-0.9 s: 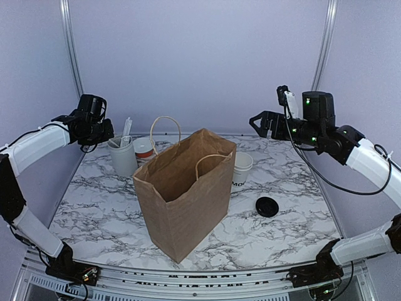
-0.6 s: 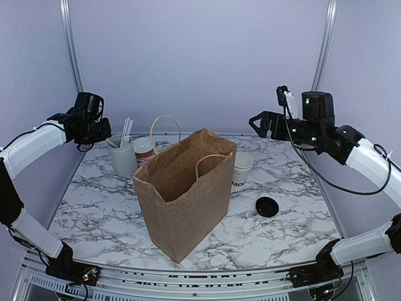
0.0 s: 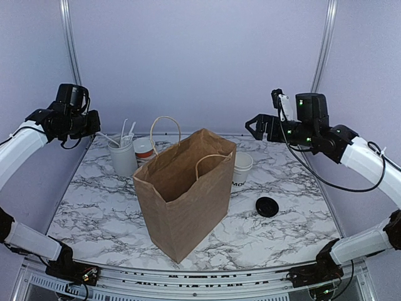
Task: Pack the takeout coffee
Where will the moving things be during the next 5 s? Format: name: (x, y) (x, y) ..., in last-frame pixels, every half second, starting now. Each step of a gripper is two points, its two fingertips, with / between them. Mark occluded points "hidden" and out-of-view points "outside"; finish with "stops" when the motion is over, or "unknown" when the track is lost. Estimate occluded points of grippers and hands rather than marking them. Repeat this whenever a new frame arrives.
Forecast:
white paper-wrapped straw: (112, 140) (105, 135) (106, 119) (125, 98) (142, 82) (161, 100) (176, 138) (178, 187) (177, 198) stops
robot's left gripper: (95, 126)/(95, 126) (88, 123)/(88, 123) (89, 109)/(89, 109) (101, 89)/(101, 88) (117, 71)/(117, 71) (134, 81)/(134, 81) (158, 106)/(158, 106) (168, 116)/(174, 121) (163, 109)/(183, 122) (141, 93)/(164, 102) (97, 101)/(120, 96)
robot's right gripper: (246, 125)/(267, 128) (243, 125)/(264, 129) (242, 124)/(263, 128) (243, 124)/(264, 127) (247, 121)/(268, 125) (249, 123)/(271, 126) (251, 125)/(274, 128) (251, 127)/(274, 129) (252, 127)/(275, 129) (258, 128)/(282, 132) (271, 140)/(293, 143)

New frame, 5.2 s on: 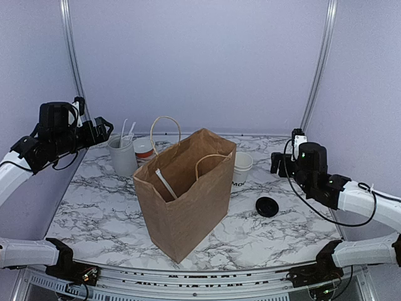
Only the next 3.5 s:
robot's left gripper: (91, 135)/(112, 127) (84, 170)/(104, 161) (77, 171)/(97, 160) (61, 177)/(82, 166) (62, 178)/(83, 169) (69, 171)/(90, 165) stops
robot's right gripper: (273, 155)/(297, 156) (302, 168)/(323, 175) (306, 170)/(327, 176) (298, 164)/(320, 167) stops

